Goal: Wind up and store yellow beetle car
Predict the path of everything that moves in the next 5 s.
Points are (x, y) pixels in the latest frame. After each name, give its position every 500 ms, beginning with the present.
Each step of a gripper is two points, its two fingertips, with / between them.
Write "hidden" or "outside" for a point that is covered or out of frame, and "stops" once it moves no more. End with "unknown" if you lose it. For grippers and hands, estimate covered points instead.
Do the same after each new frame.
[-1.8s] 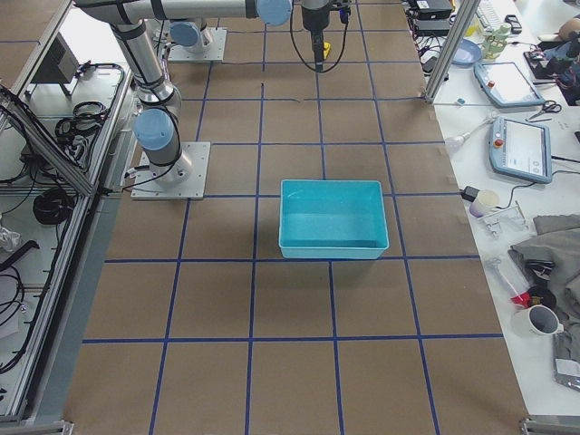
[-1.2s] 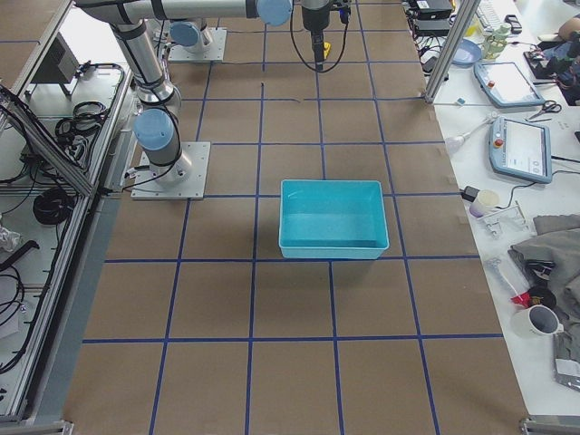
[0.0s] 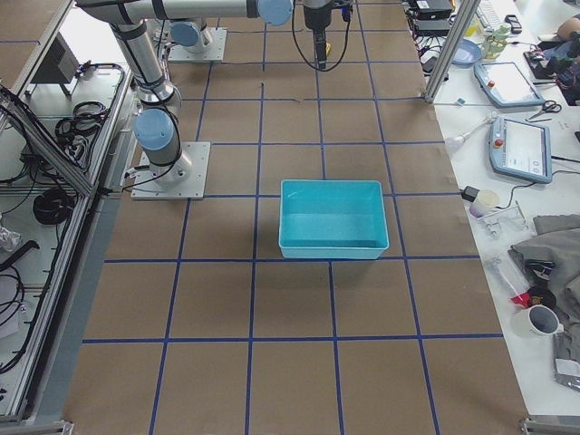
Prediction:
right gripper: outside outside outside outside (330, 16)/(314, 16) (331, 23)/(315, 23) (332, 30)/(316, 30) (334, 38)/(317, 38) (335, 44)/(318, 44) stops

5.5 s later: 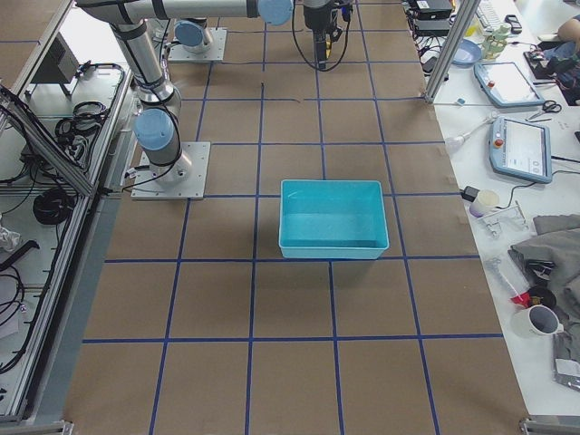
yellow toy beetle car: (326, 49) (327, 49) (328, 50) (328, 49) (327, 47) (327, 45) (326, 40) (325, 36) (325, 42) (325, 58) (325, 116)
right gripper: (331, 47)/(323, 47) (331, 47)/(323, 47) (332, 47)/(323, 47) (332, 46)/(323, 46) (332, 44)/(323, 44) (332, 41)/(322, 41) (331, 38)/(322, 38) (330, 33)/(321, 33) (331, 32)/(319, 32) (332, 30)/(316, 30) (330, 23)/(314, 23)

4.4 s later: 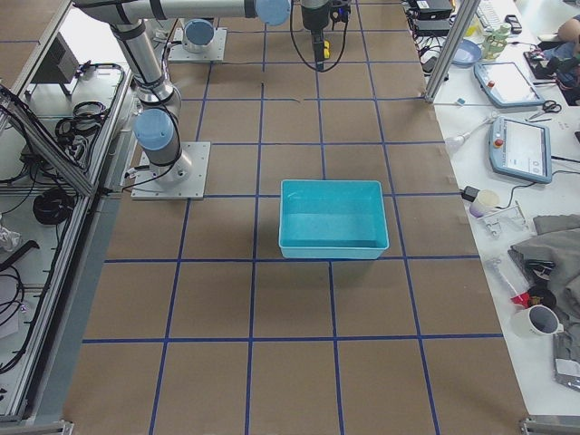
yellow toy beetle car: (325, 50) (325, 108) (325, 159) (325, 178) stops
left gripper: (320, 71)/(319, 60) (320, 71)/(319, 60) (320, 71)/(319, 60) (319, 72)/(318, 61) (318, 74)/(317, 63) (316, 76)/(315, 65) (317, 90)/(313, 78) (318, 103)/(310, 90) (323, 115)/(305, 104) (328, 131)/(304, 124) (331, 149)/(305, 146)
right gripper: (333, 31)/(316, 31) (330, 24)/(314, 24) (328, 15)/(312, 15) outside outside outside outside outside outside outside outside

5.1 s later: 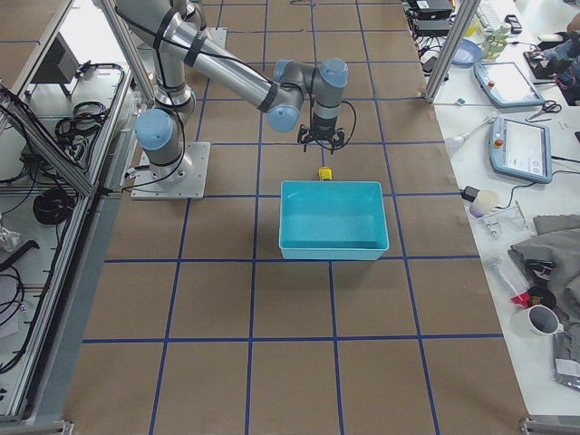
yellow toy beetle car: (325, 178) (325, 178) (325, 178) (325, 178) (325, 178) (331, 167) (339, 157) (346, 161) (345, 173) (337, 193) (328, 212)
left gripper: (332, 153)/(305, 151) (332, 163)/(307, 162) (333, 172)/(308, 172) (333, 177)/(310, 177) (332, 177)/(313, 177) (338, 164)/(322, 164) (345, 153)/(331, 153) (354, 157)/(338, 157) (353, 169)/(337, 169) (344, 188)/(329, 188) (335, 207)/(321, 207)

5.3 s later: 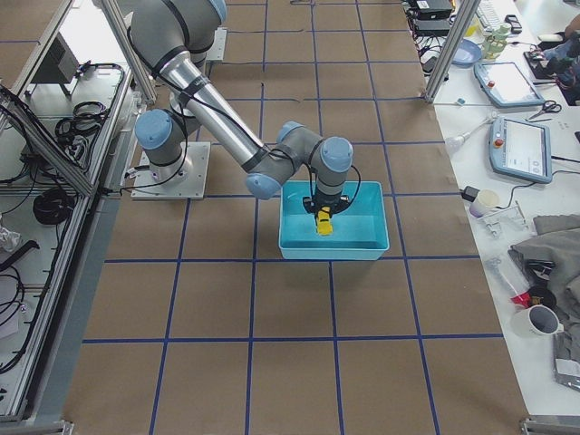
left gripper: (331, 217)/(316, 217) (332, 218)/(313, 218) (334, 219)/(310, 219) (335, 220)/(306, 220) (341, 209)/(310, 209) (343, 191)/(311, 191) (339, 154)/(305, 153) (335, 114)/(307, 108) (331, 73)/(309, 63) (327, 50)/(311, 37) (324, 49)/(315, 38)

